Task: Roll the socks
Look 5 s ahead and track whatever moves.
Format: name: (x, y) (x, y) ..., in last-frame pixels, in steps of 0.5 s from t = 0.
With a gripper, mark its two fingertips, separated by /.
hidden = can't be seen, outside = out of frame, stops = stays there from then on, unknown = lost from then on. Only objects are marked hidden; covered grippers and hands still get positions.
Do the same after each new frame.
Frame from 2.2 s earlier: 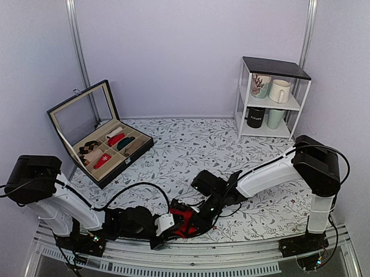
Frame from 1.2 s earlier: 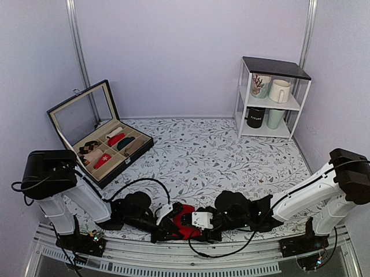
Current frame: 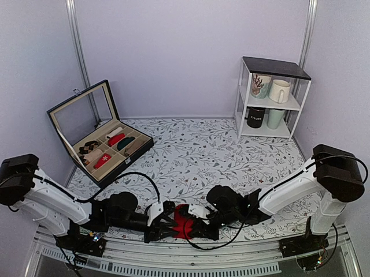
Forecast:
robot's left gripper: (178, 226)/(179, 233) (175, 228)/(177, 239) (176, 224)/(180, 241) (167, 213)/(175, 238) (177, 229)/(178, 238) (178, 233)/(178, 234) (179, 233)/(179, 234) (180, 233)/(180, 234) (174, 222)/(177, 236) (170, 211)/(177, 238) (161, 200)/(172, 226)
robot's right gripper: (189, 234)/(190, 230) (186, 233)/(187, 231) (187, 234)/(188, 232) (187, 235)/(188, 233) (187, 236)/(188, 233) (187, 235)/(190, 229) (191, 234)/(192, 219) (189, 242)/(190, 228) (187, 236)/(188, 231) stops

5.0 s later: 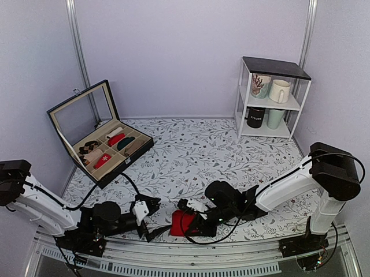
robot's left gripper: (161, 200)/(172, 226) (176, 224)/(179, 245) (173, 220)/(177, 240) (172, 221)/(176, 236) (174, 223)/(177, 235) (176, 229)/(177, 230) (180, 224)/(180, 225) (181, 225)/(182, 226) (180, 223)/(182, 228) (176, 216)/(180, 233) (175, 219)/(179, 233)
robot's right gripper: (187, 235)/(188, 231) (187, 235)/(188, 231) (187, 235)/(188, 232) (187, 235)/(188, 232) (186, 235)/(187, 232) (186, 235)/(187, 230) (196, 229)/(199, 215) (191, 233)/(192, 219) (189, 230)/(190, 224) (186, 230)/(187, 226) (187, 231)/(188, 228)

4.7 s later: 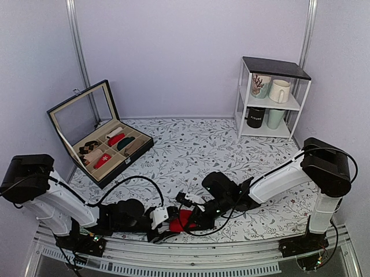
robot's left gripper: (175, 217)/(179, 233) (177, 224)/(178, 231) (178, 226)/(178, 227) (180, 225)/(180, 227) (180, 226)/(181, 227) (173, 211)/(178, 230) (176, 215)/(180, 231) (180, 221)/(181, 225) (181, 222)/(182, 223) stops
robot's right gripper: (186, 230)/(187, 226) (187, 231)/(188, 228) (188, 230)/(192, 222) (189, 234)/(191, 221) (186, 227)/(187, 223) (186, 225)/(186, 222) (187, 224)/(187, 221) (187, 224)/(188, 222) (194, 224)/(197, 214) (194, 227)/(195, 213) (189, 230)/(190, 219)

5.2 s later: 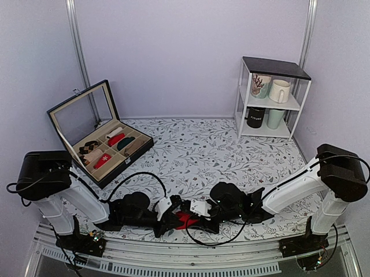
red sock: (187, 220) (186, 220) (185, 220) (186, 220) (186, 220) (186, 220) (187, 220) (187, 221) (188, 221) (177, 207) (159, 186)
robot's left gripper: (183, 222)/(183, 223) (183, 222)/(183, 223) (173, 207)/(180, 231) (173, 207)/(179, 233) (182, 214)/(185, 234) (182, 216)/(185, 233) (182, 217)/(186, 230) (180, 213)/(186, 231) (183, 220)/(185, 228) (180, 220)/(181, 222) (155, 183)/(156, 185)
robot's right gripper: (189, 228)/(190, 219) (188, 226)/(189, 219) (187, 225)/(188, 221) (188, 224)/(189, 222) (188, 223)/(189, 221) (188, 223)/(189, 221) (188, 223)/(189, 221) (188, 224)/(189, 222) (189, 224)/(190, 223) (194, 215)/(201, 208) (203, 199)/(211, 191)

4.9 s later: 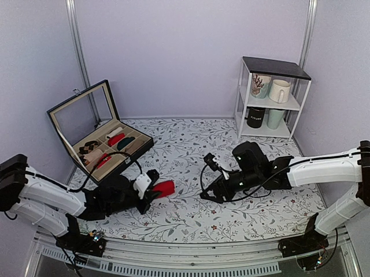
red sock: (163, 189) (131, 155) (112, 148) (105, 156) (109, 158) (113, 158) (108, 156) (107, 157) (110, 157) (112, 157) (114, 159)
robot's left gripper: (159, 190)/(160, 191) (121, 140)/(123, 141) (109, 152)/(110, 153) (98, 158)/(100, 158) (105, 160)/(107, 161) (108, 162)/(110, 162) (99, 152)/(100, 153) (103, 161)/(104, 162) (107, 160)/(109, 161) (109, 162)/(111, 163) (109, 164)/(111, 164)
robot's right gripper: (201, 195)/(209, 188) (206, 202)/(213, 195) (210, 206)/(216, 198) (211, 207)/(217, 200) (210, 209)/(216, 201) (210, 210)/(215, 202) (207, 210)/(213, 202) stops

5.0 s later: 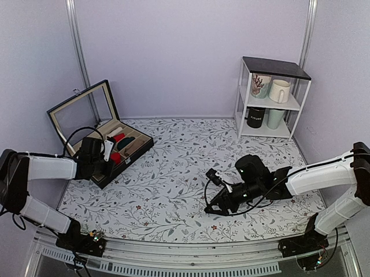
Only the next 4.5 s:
red sock: (114, 159) (116, 159) (123, 152) (129, 145) (112, 146) (116, 150) (119, 152) (126, 149) stops
black compartment box with glass lid: (101, 138) (101, 138) (103, 134) (105, 129) stops
robot's left gripper: (109, 162)/(111, 163) (111, 163)/(112, 164) (119, 157)/(120, 158) (125, 147)/(126, 148) (106, 142)/(108, 143) (109, 152)/(111, 153) (116, 153)/(118, 154) (123, 153)/(125, 153) (121, 155)/(122, 156) (122, 156)/(124, 157)

